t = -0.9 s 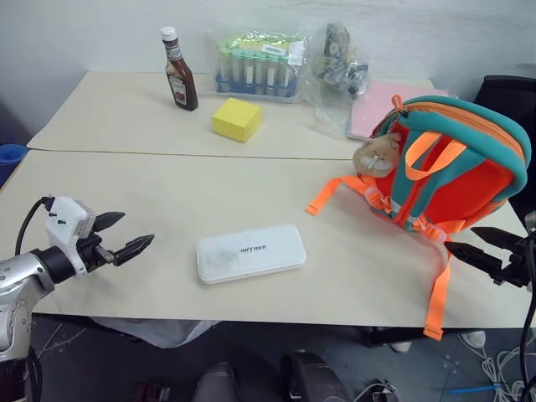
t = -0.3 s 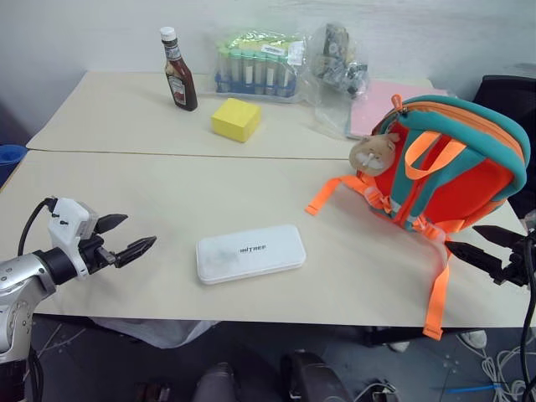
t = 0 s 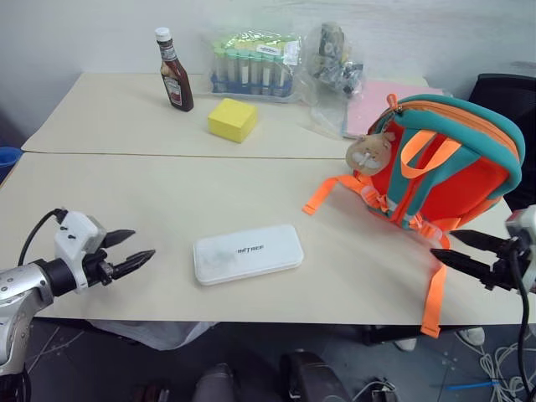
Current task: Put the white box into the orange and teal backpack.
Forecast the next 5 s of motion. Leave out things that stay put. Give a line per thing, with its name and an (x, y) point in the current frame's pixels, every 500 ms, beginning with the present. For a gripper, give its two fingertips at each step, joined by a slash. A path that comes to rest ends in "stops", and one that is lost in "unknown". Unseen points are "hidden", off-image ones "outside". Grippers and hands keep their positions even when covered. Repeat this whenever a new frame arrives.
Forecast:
white plastic box: (250, 254) (250, 254) (252, 252) (256, 254) (257, 255) (258, 250) (260, 245) (269, 212) (261, 178) (235, 144) (233, 124)
orange and teal backpack: (446, 164) (446, 164) (446, 164) (446, 164) (446, 164) (456, 167) (454, 165) (449, 162) (443, 160) (442, 160) (436, 168)
beige plush keychain: (369, 154) (370, 154) (373, 155) (370, 154) (371, 154) (381, 157) (380, 155) (375, 154) (368, 151) (364, 148) (350, 158)
left gripper: (156, 250)/(136, 232) (178, 254)/(168, 244) (198, 251)/(196, 248) (199, 254)/(192, 246) (203, 250)/(196, 249) (233, 245)/(226, 248) (242, 245)/(236, 247) (247, 217)/(241, 221) (239, 188)/(233, 193) (219, 160)/(214, 166) (220, 145)/(215, 150)
right gripper: (430, 250)/(450, 232) (358, 244)/(368, 235) (302, 240)/(304, 238) (310, 249)/(312, 246) (316, 253)/(318, 251) (312, 257)/(314, 255) (315, 258)/(316, 255) (386, 237)/(409, 226) (408, 206)/(437, 192) (382, 196)/(399, 189) (371, 202)/(380, 199)

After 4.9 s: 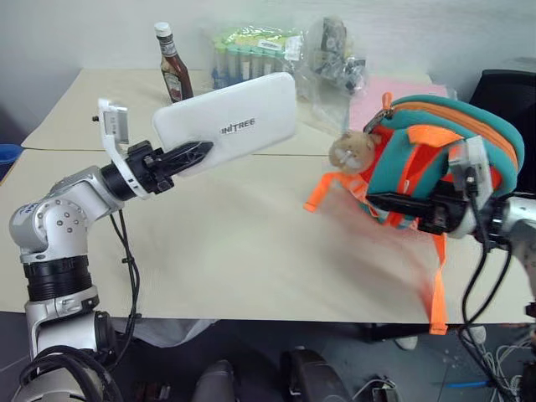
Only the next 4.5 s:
white plastic box: (225, 124) (266, 123) (288, 150) (320, 170) (354, 178) hidden hidden hidden hidden hidden
orange and teal backpack: (439, 164) (426, 184) (421, 196) (425, 201) (423, 204) (422, 199) (417, 197) (414, 198) (411, 199) (402, 201)
beige plush keychain: (353, 152) (339, 183) (330, 197) (329, 201) (327, 205) (324, 197) (322, 169) (317, 162) (302, 155) (274, 157)
left gripper: (214, 144)/(209, 150) (244, 148)/(239, 152) (261, 169)/(258, 167) (293, 184)/(291, 176) (319, 187)/(318, 173) (299, 174)/(297, 143) (316, 177)/(311, 135) (330, 183)/(323, 140) (310, 166)/(307, 134) (274, 160)/(276, 146)
right gripper: (366, 197)/(375, 194) (391, 224)/(399, 220) (403, 240)/(410, 235) (394, 247)/(402, 242) (379, 248)/(387, 244) (370, 241)/(379, 238) (366, 240)/(374, 237) (367, 241)/(375, 238) (376, 243)/(384, 240) (386, 246)/(394, 244)

